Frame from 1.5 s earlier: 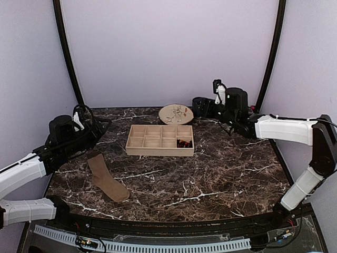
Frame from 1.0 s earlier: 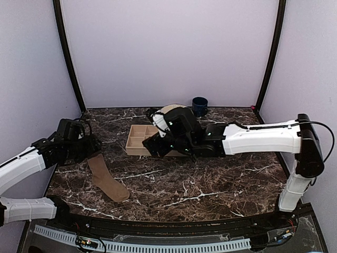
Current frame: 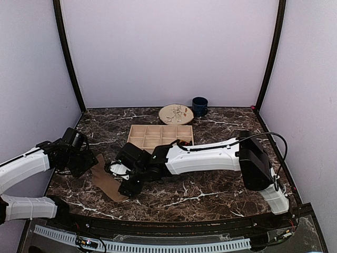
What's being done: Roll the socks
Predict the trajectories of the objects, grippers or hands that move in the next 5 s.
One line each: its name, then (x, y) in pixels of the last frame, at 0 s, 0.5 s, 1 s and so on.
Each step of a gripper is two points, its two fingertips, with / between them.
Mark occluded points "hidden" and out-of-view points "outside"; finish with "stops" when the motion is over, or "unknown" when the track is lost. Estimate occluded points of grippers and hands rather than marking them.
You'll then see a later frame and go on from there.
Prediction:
brown sock: (106, 179) (106, 179) (106, 179) (107, 178) (109, 177) (125, 177) (140, 176) (147, 175) stops
robot's left gripper: (85, 171)/(97, 161) (85, 173)/(97, 162) (85, 173)/(97, 162) (83, 176)/(95, 164) (82, 181)/(94, 170) (86, 182)/(98, 171) (91, 170)/(102, 160) (92, 164)/(104, 156) (94, 159)/(107, 153) (104, 153)/(115, 151) (113, 154)/(119, 154)
robot's right gripper: (122, 195)/(129, 176) (122, 203)/(128, 184) (122, 203)/(128, 184) (119, 200)/(123, 189) (127, 193)/(129, 186) (149, 190)/(152, 184) (169, 190)/(173, 182) (177, 181)/(186, 169) (174, 175)/(186, 163) (176, 172)/(191, 162) (175, 167)/(182, 163)

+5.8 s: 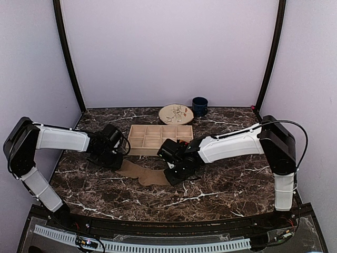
brown sock: (147, 174) (152, 175) (161, 173) (165, 173) (165, 173) (167, 174) (175, 174) (181, 173) (185, 169) stops
robot's left gripper: (115, 166)/(121, 166) (116, 169)/(121, 170) (120, 171)/(125, 172) (122, 163)/(127, 163) (130, 159)/(135, 160) (136, 170)/(140, 171) (142, 176)/(146, 178) (148, 181)/(152, 183) (154, 187)/(158, 190) (154, 184)/(158, 187) (147, 171)/(152, 174)
robot's right gripper: (172, 180)/(174, 179) (178, 180)/(180, 179) (187, 176)/(191, 175) (189, 172)/(198, 169) (188, 173)/(196, 171) (190, 180)/(198, 179) (203, 171)/(211, 171) (208, 165)/(215, 165) (210, 157)/(218, 156) (209, 151)/(221, 148) (196, 149)/(210, 144)

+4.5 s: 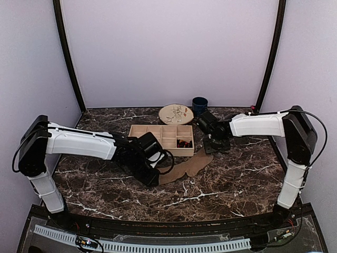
robot's left gripper: (154, 183)/(158, 185) (145, 170)/(150, 173) (121, 161)/(131, 162) (112, 163)/(129, 160) (107, 160)/(125, 157) (108, 153)/(126, 154) (105, 157)/(123, 156) (104, 160)/(122, 158) (104, 162)/(122, 160) stops
robot's right gripper: (209, 149)/(222, 147) (194, 149)/(208, 145) (164, 156)/(178, 148) (156, 174)/(166, 162) (150, 177)/(159, 165) (141, 180)/(151, 168) (153, 189)/(162, 177) (152, 187)/(160, 175) (151, 184)/(158, 174) (153, 181)/(157, 177) (155, 181)/(155, 180)

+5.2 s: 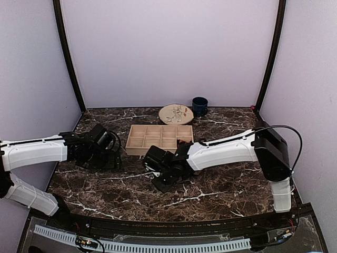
brown sock: (185, 170) (188, 172) (190, 173) (192, 171) (193, 169) stops
robot's left gripper: (104, 165)/(121, 163) (110, 165)/(126, 164) (119, 165)/(136, 166) (125, 165)/(142, 167) (132, 163)/(149, 165) (139, 162)/(156, 165) (149, 159)/(165, 162) (164, 163)/(179, 168) (167, 170)/(181, 176) (168, 174)/(183, 180) (168, 172)/(184, 176)
robot's right gripper: (161, 183)/(161, 183) (169, 192)/(169, 192) (173, 192)/(173, 192) (177, 176)/(177, 176) (189, 169)/(189, 168) (194, 172)/(194, 172) (196, 178)/(196, 178) (197, 181)/(197, 181) (194, 175)/(194, 175) stops

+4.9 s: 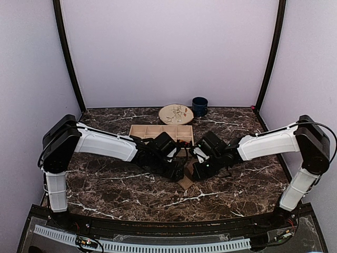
robot's left gripper: (167, 173)/(183, 177) (168, 173)/(185, 175) (168, 173)/(184, 175) (169, 175)/(185, 177) (171, 180)/(187, 182) (170, 181)/(185, 181) (170, 181)/(184, 180) (170, 180)/(183, 180) (169, 179)/(183, 178) (166, 176)/(181, 174) (165, 176)/(180, 173)
robot's right gripper: (193, 177)/(193, 177) (193, 176)/(195, 176) (197, 173)/(202, 171) (196, 177)/(204, 171) (190, 190)/(199, 178) (186, 190)/(194, 177) (183, 191)/(192, 178) (183, 188)/(190, 178) (183, 187)/(187, 181) stops

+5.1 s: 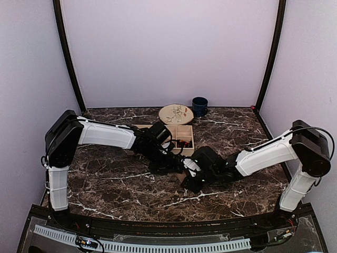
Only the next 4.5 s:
brown sock: (194, 167) (195, 167) (195, 167) (195, 167) (195, 167) (195, 167) hidden (188, 170) (187, 175) (189, 177)
robot's left gripper: (165, 176)/(180, 173) (163, 176)/(179, 173) (153, 174)/(169, 171) (143, 177)/(158, 173) (141, 177)/(157, 174) (141, 177)/(156, 173) (141, 177)/(156, 174) (139, 176)/(155, 174) (147, 176)/(163, 175) (154, 179)/(170, 181)
robot's right gripper: (182, 186)/(185, 183) (187, 191)/(191, 187) (188, 187)/(196, 178) (177, 184)/(188, 173) (179, 184)/(188, 176) (181, 179)/(186, 175) (182, 178)/(183, 178) (176, 187)/(176, 187) (178, 195)/(178, 195) (182, 198)/(182, 198)

